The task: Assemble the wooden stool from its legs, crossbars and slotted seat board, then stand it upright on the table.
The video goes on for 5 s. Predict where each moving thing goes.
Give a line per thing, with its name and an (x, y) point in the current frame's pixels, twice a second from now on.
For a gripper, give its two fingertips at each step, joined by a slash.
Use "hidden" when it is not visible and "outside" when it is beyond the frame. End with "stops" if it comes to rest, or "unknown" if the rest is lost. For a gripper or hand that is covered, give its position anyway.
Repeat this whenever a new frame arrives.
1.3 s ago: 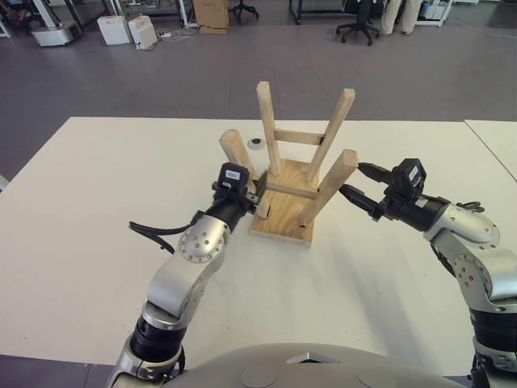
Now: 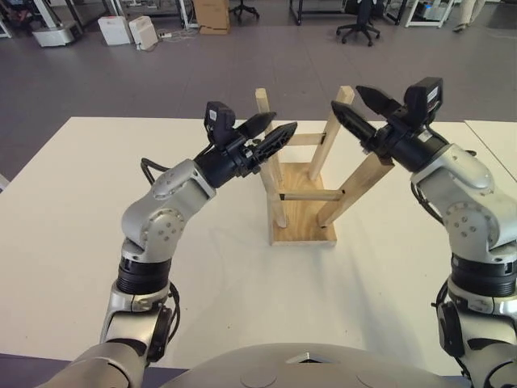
wooden stool: (309, 173) (311, 175) (308, 171) (280, 190) (278, 204) (282, 204) (276, 186) (278, 186) (280, 188) (281, 190) (281, 198)
left gripper: (276, 113)/(297, 123) (281, 121)/(300, 136) (184, 132)/(200, 138) (192, 194)/(206, 208) (187, 226)/(205, 237) (202, 254)/(221, 270) (211, 234)/(232, 249) (209, 213)/(230, 232) (214, 211)/(229, 237) (220, 210)/(236, 229) (216, 191)/(231, 196)
right gripper: (356, 86)/(331, 102) (378, 98)/(354, 116) (353, 167)/(338, 183) (339, 173)/(324, 186) (350, 200)/(334, 212) (365, 231)/(346, 245) (356, 217)/(338, 233) (364, 200)/(348, 220) (352, 211)/(346, 237) (347, 213)/(334, 229) (356, 204)/(346, 208)

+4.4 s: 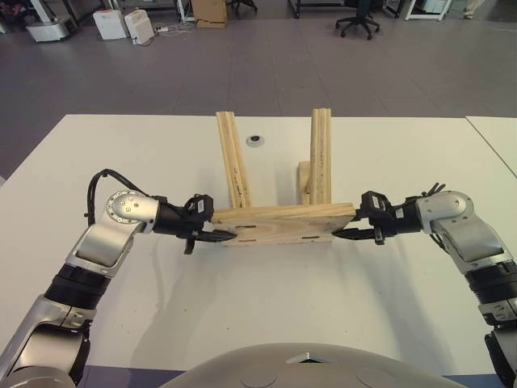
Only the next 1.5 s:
wooden stool: (281, 188) (281, 197) (281, 205) (281, 212)
left gripper: (221, 214)/(238, 235) (217, 195)/(232, 203) (212, 176)/(227, 171) (209, 160)/(222, 145)
right gripper: (345, 215)/(332, 234) (354, 206)/(344, 213) (363, 197)/(355, 191) (371, 190)/(364, 175)

